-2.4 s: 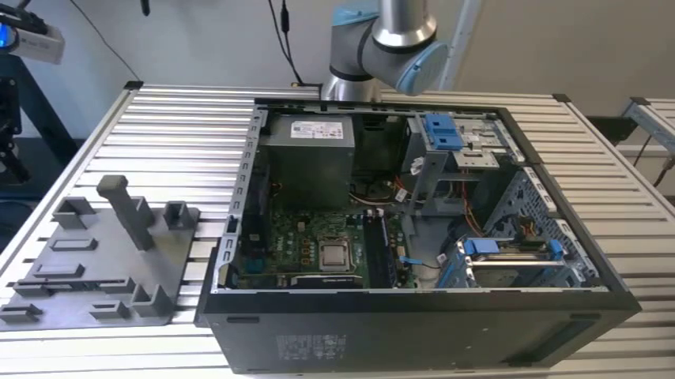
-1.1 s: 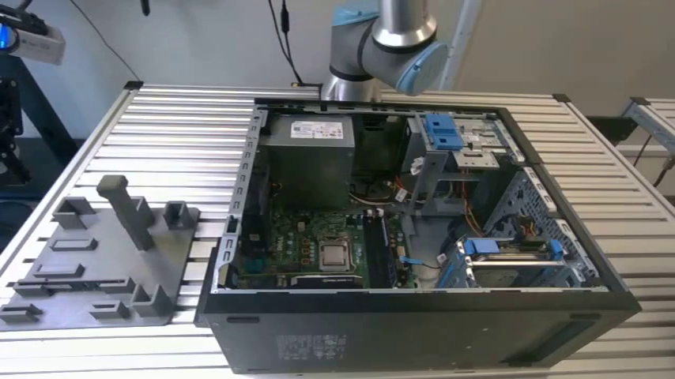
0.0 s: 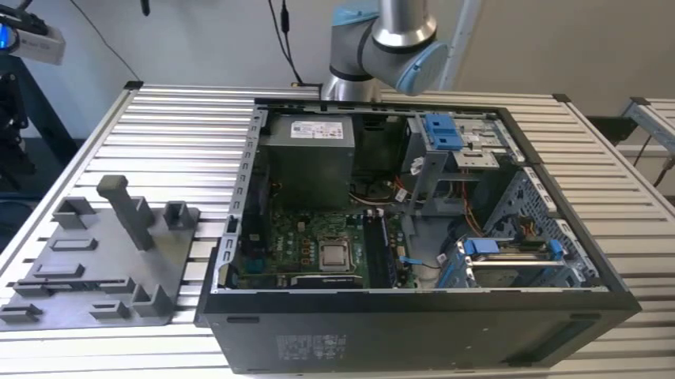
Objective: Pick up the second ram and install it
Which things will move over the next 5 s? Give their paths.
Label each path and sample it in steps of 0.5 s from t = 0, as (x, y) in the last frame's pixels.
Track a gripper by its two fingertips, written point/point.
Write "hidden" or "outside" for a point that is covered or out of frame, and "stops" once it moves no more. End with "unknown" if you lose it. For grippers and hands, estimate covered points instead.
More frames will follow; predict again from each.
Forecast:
black robot gripper: (32, 172)/(13, 189) (32, 173)/(14, 191) (33, 174)/(15, 192) (34, 176)/(16, 194) (35, 177)/(17, 195) (35, 178)/(18, 196) (37, 180)/(20, 198) (39, 182)/(23, 200) (40, 184)/(25, 201) (42, 185)/(27, 203) (44, 188)/(29, 206)

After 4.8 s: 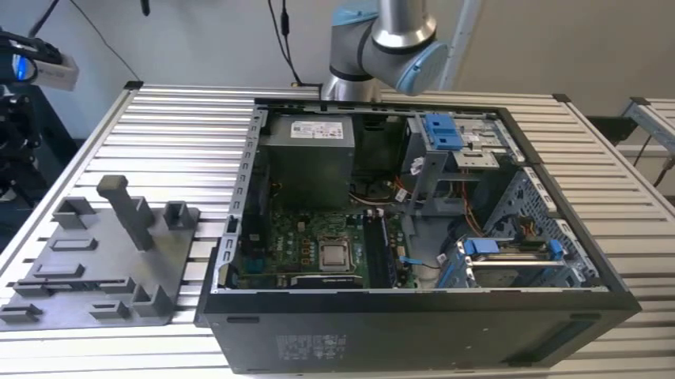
black robot gripper: (43, 186)/(28, 204) (46, 190)/(31, 209) (48, 193)/(34, 212) (50, 197)/(37, 216) (51, 201)/(39, 220) (52, 205)/(40, 224) (53, 209)/(41, 228) (54, 213)/(42, 231) (55, 215)/(42, 234) stops

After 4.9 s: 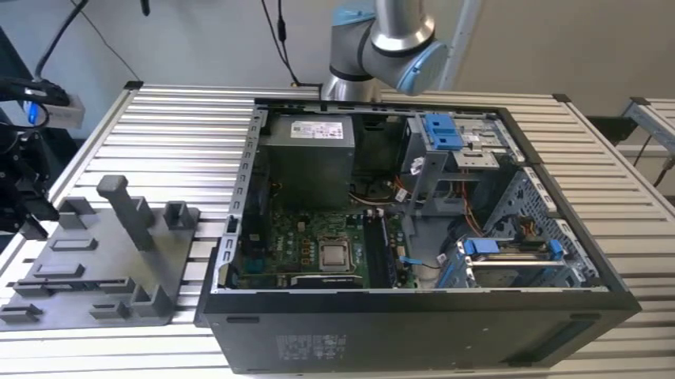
black robot gripper: (57, 218)/(44, 237) (58, 219)/(46, 238) (59, 221)/(47, 240) (61, 223)/(49, 242) (63, 225)/(51, 244) (65, 227)/(53, 246) (66, 229)/(55, 248) (68, 231)/(57, 250) (69, 233)/(59, 252) (70, 236)/(60, 254) (72, 238)/(62, 257)

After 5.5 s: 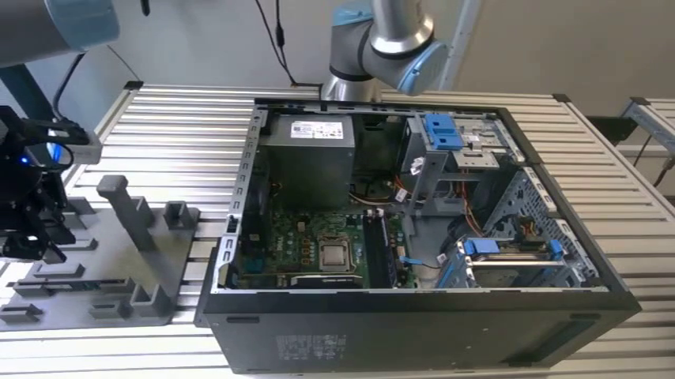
black robot gripper: (73, 241)/(63, 259) (74, 243)/(64, 261) (75, 245)/(65, 263) (74, 246)/(63, 264) (74, 246)/(63, 264) (74, 247)/(64, 265) (75, 249)/(65, 267) (76, 255)/(66, 274) (78, 260)/(67, 279) (79, 264)/(69, 282) (81, 267)/(71, 286)

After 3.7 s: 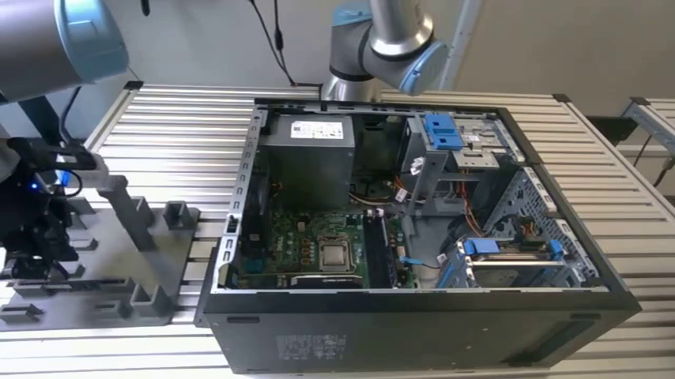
black robot gripper: (77, 258)/(66, 277) (78, 262)/(68, 280) (80, 265)/(70, 284) (81, 269)/(71, 287) (83, 272)/(73, 290) (83, 273)/(74, 292) (83, 273)/(74, 292) (83, 273)/(74, 290) (81, 275)/(75, 288) stops

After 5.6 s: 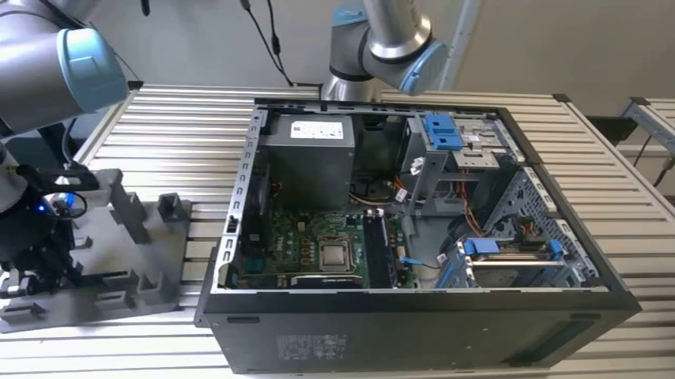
RAM stick: (74, 281) (73, 281) (72, 278) (70, 276) (69, 274) (67, 274) (65, 270) (62, 266) (58, 260) (54, 254) (52, 251)
black robot gripper: (79, 278)/(77, 283) (79, 278)/(77, 283) (76, 275)/(74, 281) (74, 273)/(72, 278) (73, 271)/(71, 276) (72, 270)/(70, 275) (68, 266)/(66, 271) (64, 262)/(62, 267) (59, 256)/(56, 262) (53, 250)/(51, 256) (50, 246)/(47, 253)

